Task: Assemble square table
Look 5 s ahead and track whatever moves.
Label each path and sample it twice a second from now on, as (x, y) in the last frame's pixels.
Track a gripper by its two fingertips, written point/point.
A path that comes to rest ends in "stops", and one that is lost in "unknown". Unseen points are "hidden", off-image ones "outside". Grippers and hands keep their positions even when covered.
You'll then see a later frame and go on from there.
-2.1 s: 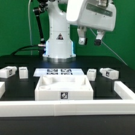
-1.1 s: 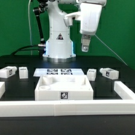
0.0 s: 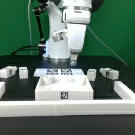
white square tabletop: (64, 88) (64, 88) (64, 88) (62, 87) (62, 87) (69, 89) (82, 91) (93, 92) (95, 92) stops
gripper: (73, 65)/(72, 61) (73, 76)/(72, 72) (68, 83)/(68, 78) (68, 82)/(68, 79) (68, 81)/(68, 80) (70, 82)/(70, 81) (82, 84)/(82, 84) (94, 86)/(93, 85) (95, 87)/(92, 83) (93, 77)/(92, 72) (98, 68)/(99, 64)

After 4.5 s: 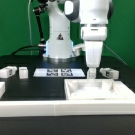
gripper: (93, 77)/(92, 72) (98, 68)/(99, 64) (98, 67)/(105, 64) (108, 67)/(120, 64) (107, 67)/(119, 64) (106, 67)/(117, 65) (107, 68)/(119, 66) (108, 69)/(120, 67) (109, 71)/(122, 69) (107, 72)/(120, 71) (108, 76)/(121, 74)

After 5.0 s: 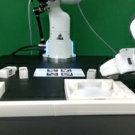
white table leg with tags: (110, 73) (109, 73) (109, 73) (106, 65) (104, 56) (101, 50) (101, 52) (101, 55) (103, 55) (106, 58) (104, 63)
gripper: (108, 76)/(121, 74) (110, 77)/(118, 76) (111, 76)/(117, 75) (107, 57)/(113, 56) (105, 57)/(112, 56) (101, 47)/(108, 46) (101, 44)/(108, 43) (100, 47)/(107, 47) (101, 46)/(109, 45) (105, 50)/(113, 49) (101, 53)/(110, 52)

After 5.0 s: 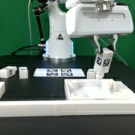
white table leg with tags: (104, 63) (107, 67) (110, 69) (114, 71) (119, 73) (121, 75) (121, 77) (120, 80) (120, 82) stops
gripper: (101, 53)/(110, 52) (104, 56)/(113, 56) (109, 58)/(117, 58) (107, 61)/(116, 61) (116, 61)/(125, 61) (119, 64)/(127, 63) (118, 65)/(127, 64) (118, 69)/(126, 69) (117, 71)/(126, 71) (112, 71)/(130, 71) (110, 68)/(129, 67)

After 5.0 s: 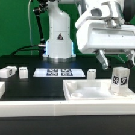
gripper: (110, 68)/(129, 67) (111, 72)/(130, 70) (115, 74)/(133, 68) (115, 74)/(133, 68) (110, 75)/(129, 70) (115, 74)/(123, 71) (114, 74)/(124, 72) (114, 73)/(125, 73) (115, 73)/(125, 74) (115, 73)/(127, 74) (109, 73)/(134, 74)

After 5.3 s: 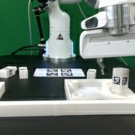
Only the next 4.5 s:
gripper: (109, 74)/(134, 73) (113, 74)/outside (114, 76)/(131, 72) (118, 75)/(126, 73) (115, 75)/(126, 73) (115, 75)/(126, 75) (116, 74)/(126, 75) (118, 74)/(127, 75) (110, 74)/outside (111, 75)/outside

